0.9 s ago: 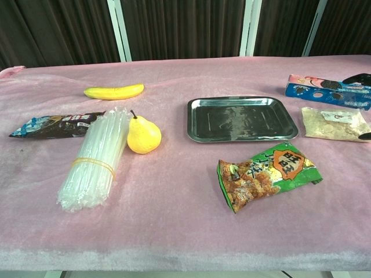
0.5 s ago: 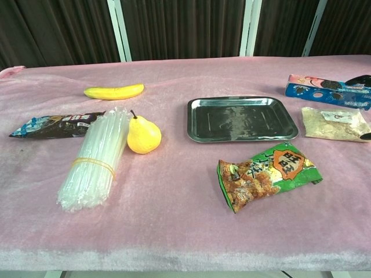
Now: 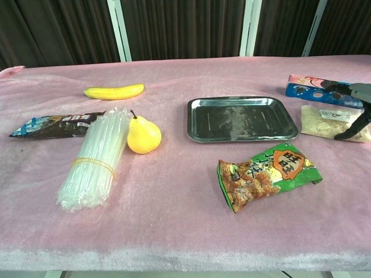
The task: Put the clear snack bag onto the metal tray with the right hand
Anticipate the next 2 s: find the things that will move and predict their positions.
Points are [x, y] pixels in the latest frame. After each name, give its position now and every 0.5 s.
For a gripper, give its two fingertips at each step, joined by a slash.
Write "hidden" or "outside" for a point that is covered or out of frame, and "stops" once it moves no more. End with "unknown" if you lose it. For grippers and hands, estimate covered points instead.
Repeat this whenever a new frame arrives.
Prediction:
clear snack bag: [336, 123] [330, 114] [291, 79] [239, 116] [242, 117]
right gripper: [323, 90]/[334, 138] [322, 94]/[315, 121] [291, 46]/[283, 77] [268, 28]/[270, 86] outside

